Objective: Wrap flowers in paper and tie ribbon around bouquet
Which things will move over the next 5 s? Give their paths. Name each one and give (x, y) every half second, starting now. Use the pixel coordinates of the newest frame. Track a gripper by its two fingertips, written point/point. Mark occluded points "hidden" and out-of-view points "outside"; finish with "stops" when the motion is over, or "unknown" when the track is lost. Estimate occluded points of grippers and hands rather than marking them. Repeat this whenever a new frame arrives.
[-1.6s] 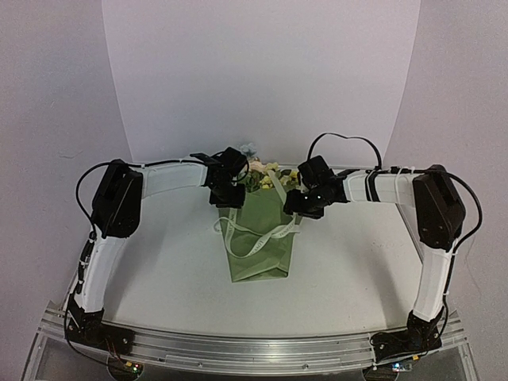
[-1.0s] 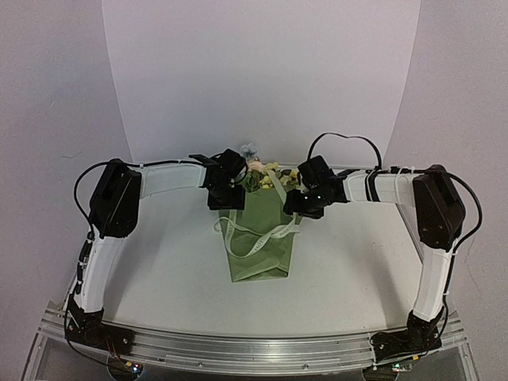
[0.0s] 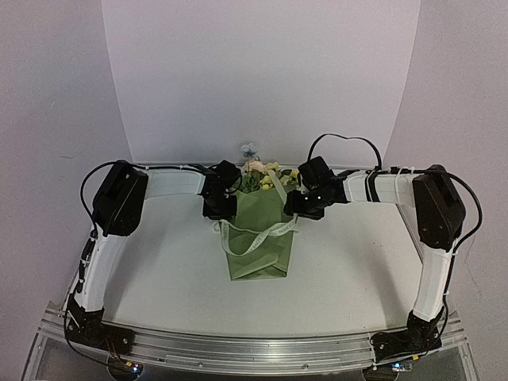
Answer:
white printed ribbon: (259, 233) (258, 233) (257, 233) (256, 232) (256, 232) (256, 231) (256, 231) (255, 229) (255, 226) (255, 223) (256, 221)
left gripper: (226, 220)/(224, 220) (223, 216)/(220, 216) (219, 212)/(217, 212) (217, 209)/(214, 210) (216, 212)/(214, 213) (216, 215)/(214, 216) (215, 215)/(213, 216) (209, 211)/(207, 211) (185, 198)/(183, 199) (172, 210)/(171, 212) (160, 223)/(158, 224)
right gripper: (294, 214)/(296, 215) (292, 214)/(294, 215) (290, 214)/(293, 215) (289, 214)/(291, 215) (289, 215)/(291, 216) (289, 215)/(291, 216) (290, 217)/(293, 218) (294, 218)/(296, 219) (303, 216)/(305, 217) (322, 224)/(324, 225) (341, 232)/(343, 233)

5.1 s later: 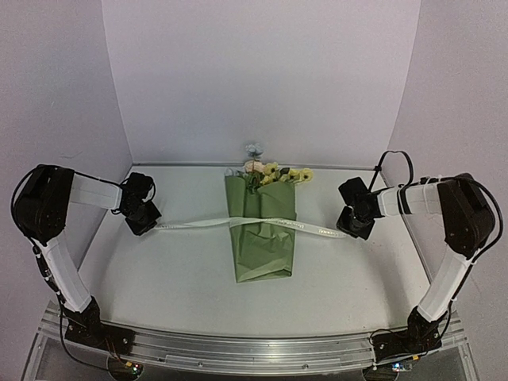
white printed ribbon: (256, 221) (257, 221) (258, 221) (259, 221) (259, 221) (259, 221) (259, 221) (258, 223) (254, 226) (251, 229) (247, 232)
left gripper: (157, 225)/(156, 227) (176, 221)/(173, 229) (194, 216)/(191, 232) (213, 211)/(209, 234) (218, 216)/(216, 230) (222, 220)/(221, 227) (224, 223)/(223, 225) (219, 223)/(218, 225) (205, 218)/(204, 220) (185, 220)/(184, 222) (165, 223)/(164, 224)
right gripper: (344, 233)/(347, 235) (331, 227)/(337, 235) (318, 221)/(327, 236) (305, 216)/(317, 236) (303, 218)/(314, 239) (301, 222)/(311, 243) (301, 227)/(307, 241) (305, 232)/(306, 235) (311, 234)/(313, 236) (323, 238)/(325, 240) (336, 242)/(337, 244)

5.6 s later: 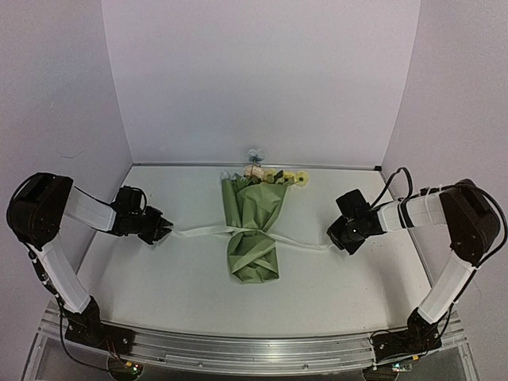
flower bouquet in green paper: (255, 218) (255, 218) (255, 219) (254, 219) (254, 219) (254, 219) (253, 219) (250, 222) (246, 225) (237, 230) (240, 230)
white printed ribbon: (248, 231) (248, 231) (249, 231) (250, 230) (251, 230) (253, 231) (254, 231) (251, 235) (247, 239) (241, 247) (244, 249)
left gripper: (174, 225)/(172, 230) (188, 221)/(182, 240) (200, 220)/(195, 236) (211, 219)/(209, 231) (218, 220)/(217, 228) (216, 223)/(215, 229) (213, 227)/(212, 230) (201, 231)/(201, 233) (188, 235)/(187, 237) (178, 240)/(177, 242) (183, 241)/(182, 244)
right gripper: (332, 241)/(333, 244) (330, 241)/(332, 244) (325, 238)/(329, 245) (319, 235)/(327, 246) (313, 233)/(322, 245) (305, 232)/(311, 240) (298, 232)/(300, 235) (304, 234)/(305, 236) (311, 236)/(313, 239) (304, 249)/(305, 251) (308, 255)/(310, 257)

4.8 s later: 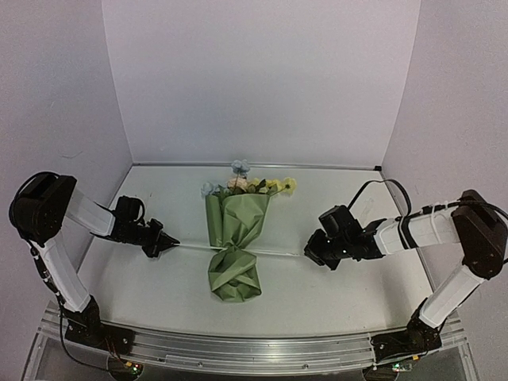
flower bouquet in green paper: (237, 231) (245, 228) (233, 224) (228, 223) (232, 224) (237, 226) (238, 226) (239, 227) stops
white printed ribbon: (241, 250) (248, 248) (248, 247) (260, 248) (269, 248) stops
left gripper: (180, 242)/(179, 244) (187, 240)/(187, 242) (179, 230)/(178, 232) (191, 232)/(189, 234) (206, 238)/(204, 240) (213, 240)/(211, 243) (213, 240)/(211, 243) (213, 241)/(211, 243) (213, 243)/(211, 245) (202, 238)/(201, 241) (193, 226)/(192, 229)
right gripper: (304, 253)/(306, 256) (314, 257)/(316, 260) (310, 246)/(314, 249) (266, 233)/(271, 237) (232, 239)/(238, 247) (228, 266)/(238, 279) (222, 254)/(230, 265) (217, 239)/(223, 248) (221, 252)/(229, 266) (242, 248)/(249, 261) (239, 233)/(246, 240)

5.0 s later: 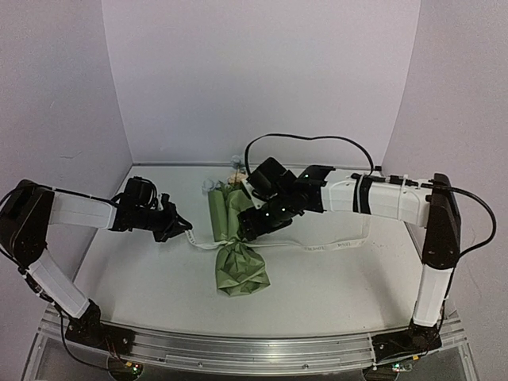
left gripper: (193, 226)/(192, 229) (194, 223)/(194, 226) (196, 221)/(195, 223) (200, 215)/(195, 220) (203, 208)/(195, 216) (213, 206)/(204, 215) (228, 214)/(224, 218) (223, 219)/(221, 222) (218, 225)/(217, 227) (217, 240)/(216, 242) (217, 239)/(216, 241)
right gripper: (239, 233)/(246, 240) (201, 239)/(210, 248) (187, 232)/(191, 237) (202, 232)/(205, 235) (219, 232)/(222, 235) (232, 231)/(234, 234) (235, 231)/(238, 234) (236, 233)/(238, 235) (239, 235)/(241, 237) (238, 229)/(240, 232) (237, 227)/(239, 229)

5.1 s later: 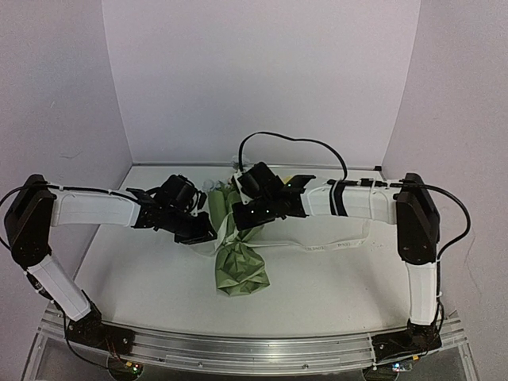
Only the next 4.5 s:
left gripper: (217, 236)/(216, 238) (226, 222)/(223, 225) (236, 222)/(234, 225) (237, 222)/(236, 225) (238, 222)/(236, 224) (237, 219)/(232, 223) (235, 216)/(228, 221) (239, 219)/(234, 222) (241, 221)/(239, 224) (243, 224)/(241, 227)
right gripper: (237, 227)/(239, 229) (240, 222)/(243, 224) (245, 216)/(247, 219) (247, 222)/(249, 225) (248, 227)/(250, 230) (252, 222)/(254, 225) (255, 218)/(257, 220) stops

